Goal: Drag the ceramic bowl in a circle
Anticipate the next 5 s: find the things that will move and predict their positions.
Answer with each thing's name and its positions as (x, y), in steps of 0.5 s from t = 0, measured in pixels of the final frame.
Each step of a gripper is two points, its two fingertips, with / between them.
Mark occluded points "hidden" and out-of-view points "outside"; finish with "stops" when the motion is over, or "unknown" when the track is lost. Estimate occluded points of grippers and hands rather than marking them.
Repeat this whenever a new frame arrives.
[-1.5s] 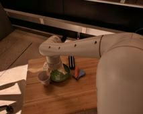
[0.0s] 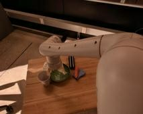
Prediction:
green ceramic bowl: (59, 73) (59, 73) (59, 73) (59, 73) (59, 73) (59, 73) (59, 73) (59, 73) (57, 73) (58, 70) (57, 68)
robot's right gripper: (50, 75)/(64, 74) (50, 75)/(64, 74) (53, 72)/(66, 71) (62, 67)/(75, 67) (63, 67)/(75, 67) (60, 67)/(71, 67) (58, 68)/(69, 68) (59, 70)/(70, 70) (63, 71)/(67, 70) (68, 69)/(69, 69) (71, 67)/(72, 67)

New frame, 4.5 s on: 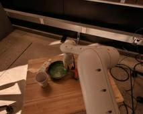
green ceramic bowl: (58, 70) (57, 68) (55, 66) (55, 67) (57, 72) (58, 72) (57, 69) (56, 66) (56, 67) (60, 70) (62, 70)
small white bottle: (45, 66) (44, 66) (42, 66) (41, 66) stops
robot's right gripper: (68, 69)/(69, 69) (71, 67)/(72, 67) (67, 63)/(67, 63) (62, 65)/(63, 65) (65, 72)/(66, 71) (73, 69)/(74, 69) (72, 64)/(73, 64) (67, 63)/(67, 63) (63, 64)/(64, 64) (69, 68)/(70, 68) (75, 68)/(76, 68)

